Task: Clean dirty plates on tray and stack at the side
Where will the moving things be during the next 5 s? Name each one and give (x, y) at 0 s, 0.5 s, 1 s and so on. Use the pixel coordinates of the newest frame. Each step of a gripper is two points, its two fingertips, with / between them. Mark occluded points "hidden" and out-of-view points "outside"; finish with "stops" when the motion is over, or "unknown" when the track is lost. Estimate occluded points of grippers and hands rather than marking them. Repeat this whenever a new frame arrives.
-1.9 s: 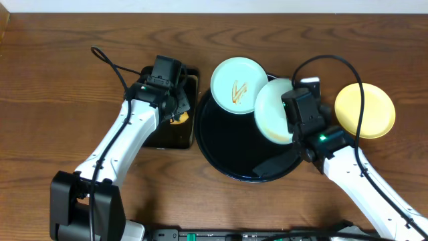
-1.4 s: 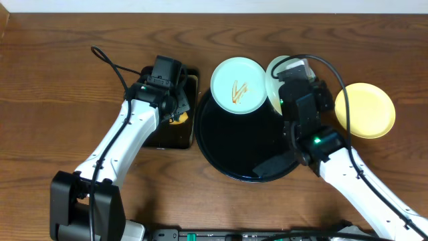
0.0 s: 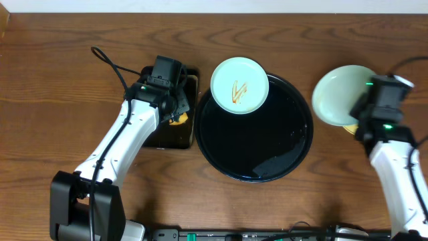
pale green plate: (345, 95) (365, 106) stops
pale green plate: (239, 85) (239, 85) (239, 85) (239, 85) (239, 85) (241, 93) (246, 109) (251, 121) stops
yellow and green sponge: (177, 114) (177, 115) (177, 115) (177, 115) (177, 115) (180, 112) (189, 106) (211, 106) (247, 121) (263, 129) (263, 129)
robot's left gripper: (173, 108)/(174, 107) (172, 109)/(174, 108) (172, 109)/(174, 109) (172, 109)/(174, 109) (172, 109)/(174, 109) (172, 109)/(174, 109) (174, 109)/(175, 109) (210, 105)/(211, 104) (251, 120)/(252, 119) (262, 127)/(263, 127) (264, 125)/(265, 124)
robot's right gripper: (381, 107)/(381, 107) (395, 127)/(395, 127) (366, 105)/(376, 114) (289, 90)/(305, 92) (257, 96)/(271, 97) (256, 99)/(260, 99) (264, 111)/(264, 111) (280, 122)/(280, 122) stops

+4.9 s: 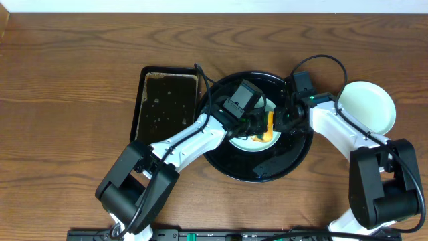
yellow and green sponge: (263, 128) (263, 131) (256, 128) (243, 122) (221, 111) (196, 103) (178, 110) (170, 112) (167, 108) stops
robot's left gripper: (264, 125)/(265, 125) (263, 127)/(265, 127) (258, 130)/(259, 130) (239, 119)/(240, 119) (225, 102)/(226, 102) (188, 98)/(189, 98) (169, 108)/(170, 108) (168, 109)/(169, 109) (163, 105)/(164, 105) (169, 107)/(170, 106) (167, 105)/(169, 104)

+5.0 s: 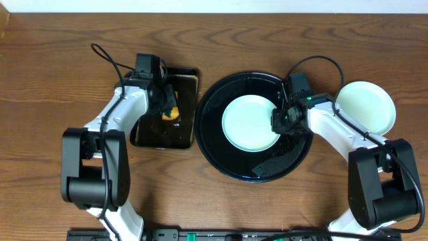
pale green plate: (251, 123) (250, 123) (248, 123) (257, 116) (284, 103) (285, 107) (286, 111) stops
robot's left gripper: (167, 105)/(169, 104) (157, 112)/(168, 108) (156, 98)/(170, 94) (160, 102)/(175, 99) stops
robot's right gripper: (276, 126)/(281, 127) (272, 123)/(283, 123) (277, 121)/(277, 121) (280, 112)/(280, 112) (311, 83)/(311, 83) (318, 86)/(320, 86) (293, 113)/(327, 115) (308, 117)/(322, 123) (313, 124)/(314, 124) (316, 116)/(316, 116) (327, 90)/(327, 90)

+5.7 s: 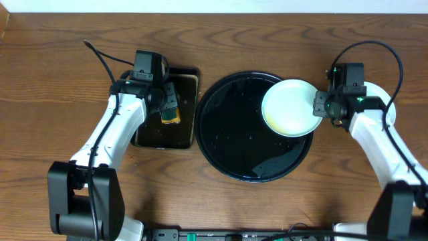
pale green plate: (292, 108) (291, 108) (288, 108) (288, 105) (293, 92) (296, 82) (287, 84) (292, 80) (312, 82) (348, 88) (364, 97)
robot's right gripper: (320, 103)/(331, 104) (316, 110)/(323, 112) (315, 111)/(316, 111) (315, 111)/(315, 111) (307, 98)/(307, 98) (330, 78)/(330, 78) (317, 72)/(317, 72) (324, 66)/(324, 66) (345, 80)/(345, 80) (376, 106)/(376, 106) (386, 104)/(396, 117)

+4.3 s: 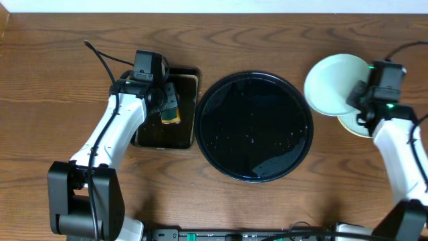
pale green plate: (338, 85) (363, 93) (365, 102) (366, 108) stops
robot's left gripper: (160, 103)/(175, 99) (160, 103)/(175, 99) (154, 110)/(174, 105) (135, 132)/(157, 125) (131, 143)/(154, 136) (124, 143)/(154, 134) stops
robot's right gripper: (369, 96)/(369, 96) (388, 112)/(388, 112) (365, 103)/(382, 116) (306, 113)/(331, 113) (308, 119)/(342, 118) (313, 137)/(350, 136) (313, 139)/(349, 139) (316, 137)/(354, 136) (312, 137)/(351, 133) (306, 140)/(343, 135) (305, 140)/(342, 135)

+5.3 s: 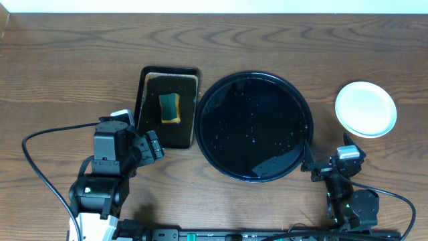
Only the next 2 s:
robot's left gripper: (126, 143)/(156, 135) (121, 140)/(152, 132) (121, 141)/(149, 134) (115, 140)/(145, 134) (115, 140)/(145, 134)

